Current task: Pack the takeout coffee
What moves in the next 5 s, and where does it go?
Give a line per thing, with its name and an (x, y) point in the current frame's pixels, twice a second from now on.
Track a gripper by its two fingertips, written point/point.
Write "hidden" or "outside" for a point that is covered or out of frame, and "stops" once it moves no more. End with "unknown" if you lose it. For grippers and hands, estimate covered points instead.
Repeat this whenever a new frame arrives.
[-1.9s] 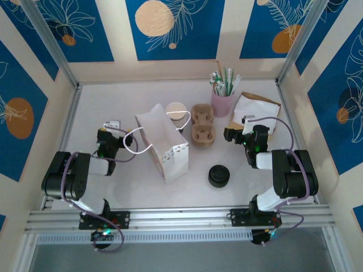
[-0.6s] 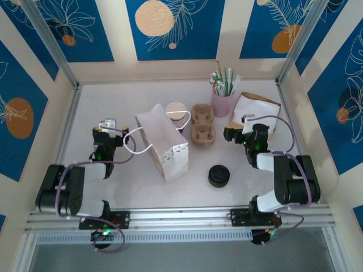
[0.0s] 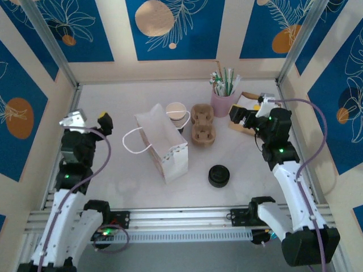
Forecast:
white paper bag: (163, 143) (163, 143) (163, 143) (163, 143) (160, 143) (154, 142) (146, 142) stops
brown pulp cup carrier: (202, 125) (202, 125) (202, 125) (203, 125) (203, 125) (204, 128) (207, 132) (209, 131) (212, 130) stops
robot's left gripper: (80, 119)/(103, 113) (88, 123)/(107, 115) (96, 125)/(114, 116) (102, 121)/(119, 113) (103, 113)/(119, 106) (103, 109)/(120, 101) (103, 110)/(120, 103) (105, 112)/(122, 105) (103, 114)/(121, 109) (108, 95)/(127, 89) (113, 93)/(131, 88)
robot's right gripper: (234, 106)/(253, 106) (238, 114)/(252, 121) (203, 157)/(215, 162) (192, 155)/(199, 159) (187, 153)/(195, 156) (171, 155)/(179, 158) (168, 152)/(180, 156) (192, 147)/(205, 151) (192, 115)/(199, 117) (183, 109)/(189, 110) (182, 109)/(186, 109)

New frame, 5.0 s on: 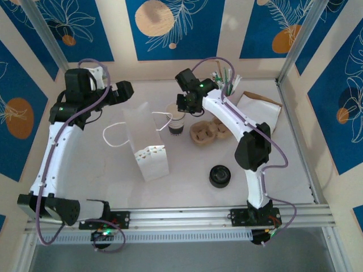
paper coffee cup: (176, 115) (175, 114) (175, 108) (178, 111) (183, 137) (189, 163) (182, 162) stops
robot's left gripper: (113, 93)/(131, 88) (118, 93)/(136, 89) (118, 93)/(137, 89) (124, 88)/(143, 87) (169, 100)/(189, 108) (167, 119)/(187, 129) (161, 123)/(181, 133) (160, 125)/(180, 135) (160, 128)/(180, 137) stops
robot's right gripper: (182, 109)/(186, 109) (184, 108)/(184, 108) (184, 103)/(184, 103) (198, 99)/(198, 99) (212, 142)/(212, 142) (200, 158)/(202, 158) (198, 158)/(215, 157) (217, 161)/(236, 167) (211, 171)/(231, 173) (206, 176)/(225, 175) (212, 167)/(232, 168)

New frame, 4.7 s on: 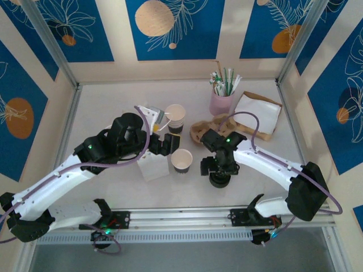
black cup lid: (220, 175) (220, 175) (220, 175) (220, 175) (220, 174) (215, 172) (202, 166) (188, 160) (182, 158) stops
robot's left gripper: (159, 128)/(179, 137) (158, 128)/(178, 137) (158, 127)/(178, 137) (158, 128)/(178, 137) (158, 128)/(178, 137) (151, 126)/(172, 135) (109, 127)/(133, 131) (90, 149)/(113, 148) stops
robot's right gripper: (207, 173)/(227, 173) (211, 168)/(229, 169) (211, 172)/(229, 172) (213, 173)/(228, 173) (214, 173)/(229, 173) (209, 165)/(224, 165) (192, 155)/(208, 154) (178, 155)/(193, 153) (174, 158)/(189, 155) stops

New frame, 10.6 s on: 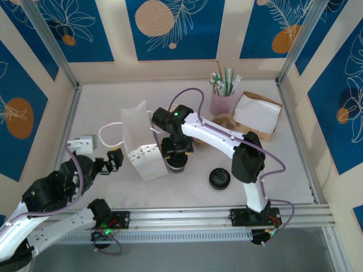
white paper bag: (143, 141) (143, 141) (145, 142) (145, 141) (144, 141) (143, 139) (137, 136) (125, 133) (112, 133) (107, 135) (105, 135)
paper coffee cup: (177, 162) (178, 162) (184, 164) stops
black cup lid: (177, 159) (178, 159) (189, 162) (191, 160) (192, 158) (192, 158) (191, 160) (188, 162) (184, 163) stops
robot's left gripper: (95, 147)/(119, 147) (95, 147)/(119, 148) (96, 148)/(120, 148) (115, 145)/(139, 148) (123, 143)/(135, 143) (122, 132)/(127, 132) (123, 125)/(123, 125) (115, 117)/(115, 117) (96, 121)/(112, 120) (81, 122)/(108, 119) (90, 123)/(115, 122)
robot's right gripper: (170, 157)/(185, 154) (171, 158)/(186, 154) (182, 160)/(197, 156) (180, 151)/(196, 148) (185, 153)/(201, 151) (185, 155)/(201, 153) (183, 156)/(199, 154) (181, 160)/(196, 157) (176, 161)/(192, 158) stops

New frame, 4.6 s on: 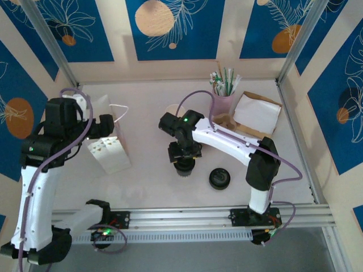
robot's left gripper: (81, 122)/(108, 120) (92, 124)/(116, 122) (96, 125)/(119, 124) (97, 126)/(120, 124) (97, 126)/(120, 125) (99, 127)/(121, 125) (100, 126)/(122, 124) (100, 126)/(122, 125) (100, 126)/(122, 124) (90, 117)/(114, 115) (98, 121)/(121, 118)
robot's right gripper: (177, 161)/(192, 157) (177, 162)/(192, 158) (177, 162)/(193, 158) (177, 160)/(193, 156) (177, 160)/(192, 157) (177, 161)/(192, 158) (177, 163)/(192, 159) (176, 163)/(193, 158) (177, 163)/(195, 159) (188, 146)/(211, 144) (209, 131)/(225, 131)

